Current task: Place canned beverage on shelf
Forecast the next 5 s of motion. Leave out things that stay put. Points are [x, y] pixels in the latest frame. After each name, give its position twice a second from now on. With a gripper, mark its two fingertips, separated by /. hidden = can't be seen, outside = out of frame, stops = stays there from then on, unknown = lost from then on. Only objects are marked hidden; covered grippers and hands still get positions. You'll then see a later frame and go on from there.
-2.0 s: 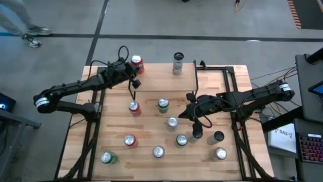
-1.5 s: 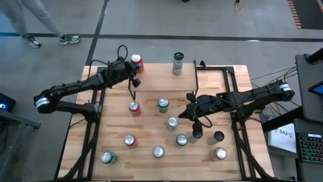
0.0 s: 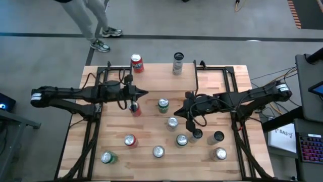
robot's left gripper: [148, 92]/[148, 92] [143, 99]/[143, 99] [144, 99]/[144, 99] [149, 97]/[149, 97] [149, 98]/[149, 98] [149, 97]/[149, 97] [149, 96]/[149, 96] [146, 93]/[146, 93] stops
robot's right gripper: [173, 115]/[173, 115] [168, 118]/[168, 118] [172, 120]/[172, 120] [178, 129]/[178, 128] [192, 131]/[192, 131] [196, 128]/[196, 128] [181, 120]/[181, 120] [171, 124]/[171, 124] [171, 122]/[171, 122] [173, 117]/[173, 116] [171, 122]/[174, 111]

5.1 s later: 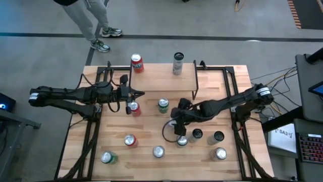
silver soda can: [173, 124] [173, 124] [173, 124] [171, 121] [165, 104] [164, 86] [162, 81] [160, 84] [159, 88] [158, 92] [155, 93]
robot's left gripper: [145, 93]/[145, 93] [145, 93]/[145, 93] [145, 94]/[145, 94] [145, 92]/[145, 92] [145, 92]/[145, 92] [145, 91]/[145, 91] [146, 91]/[146, 91] [147, 93]/[147, 93] [150, 89]/[152, 94] [154, 84]/[158, 97] [156, 86]/[159, 98]
robot's right gripper: [171, 125]/[174, 112] [171, 129]/[173, 117] [170, 128]/[172, 118] [169, 125]/[171, 116] [163, 106]/[165, 96] [164, 83]/[168, 74] [162, 83]/[165, 74] [160, 83]/[162, 74] [159, 86]/[161, 76] [157, 94]/[159, 84] [156, 97]/[157, 86]

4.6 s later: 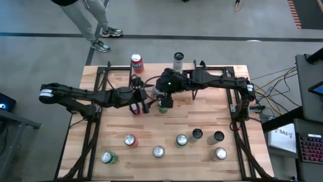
silver soda can: [157, 93] [155, 93] [152, 94] [152, 94] [152, 96] [149, 102] [148, 105] [149, 104] stops
robot's left gripper: [155, 86]/[159, 98] [156, 87]/[159, 98] [156, 87]/[160, 101] [156, 88]/[159, 97] [157, 89]/[160, 99] [157, 96]/[158, 107] [157, 102]/[158, 113] [157, 99]/[158, 110] [156, 96]/[158, 107] stops
robot's right gripper: [157, 96]/[158, 85] [156, 96]/[157, 86] [151, 96]/[153, 85] [151, 98]/[152, 86] [153, 98]/[154, 84] [164, 107]/[164, 93] [163, 119]/[163, 105] [156, 119]/[157, 103] [150, 113]/[153, 97] [151, 109]/[155, 94] [143, 107]/[148, 92]

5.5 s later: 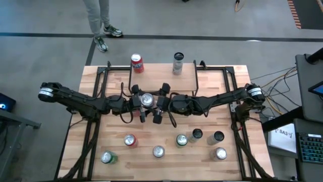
silver soda can: [148, 102] [153, 89] [158, 79] [157, 79] [159, 77] stops
robot's left gripper: [155, 94]/[158, 107] [147, 85]/[152, 99] [134, 73]/[141, 84] [126, 69]/[133, 77] stops
robot's right gripper: [144, 104]/[147, 93] [148, 89]/[153, 79] [153, 76]/[160, 70] [152, 76]/[160, 71] [154, 75]/[162, 69] [154, 74]/[162, 69] [153, 74]/[162, 69] [153, 74]/[163, 68] [152, 74]/[162, 67] [157, 83]/[161, 77] [161, 84]/[161, 84]

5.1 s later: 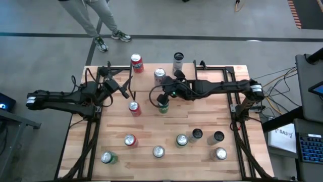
robot's right gripper: [161, 83]/[161, 83] [162, 78]/[162, 78] [160, 79]/[160, 79] [162, 79]/[162, 79] [161, 78]/[161, 78] [161, 75]/[161, 75] [159, 75]/[159, 75] [159, 71]/[159, 71] [156, 64]/[156, 64] stops

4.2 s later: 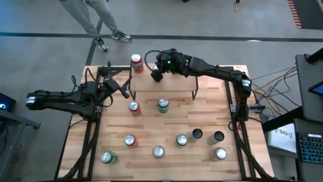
robot's left gripper: [126, 68]/[132, 75] [126, 68]/[132, 75] [126, 68]/[132, 75] [126, 68]/[132, 75] [126, 68]/[132, 75] [127, 69]/[133, 76] [127, 69]/[133, 76] [140, 82]/[143, 91] [154, 85]/[156, 90] [158, 80]/[158, 81] [157, 78]/[157, 78]
robot's right gripper: [155, 63]/[155, 63] [155, 64]/[155, 64] [157, 64]/[157, 64] [156, 63]/[156, 63] [162, 78]/[162, 78] [159, 77]/[159, 77] [159, 77]/[159, 77] [169, 95]/[169, 95] [179, 93]/[179, 93] [185, 91]/[185, 91] [184, 91]/[184, 91]

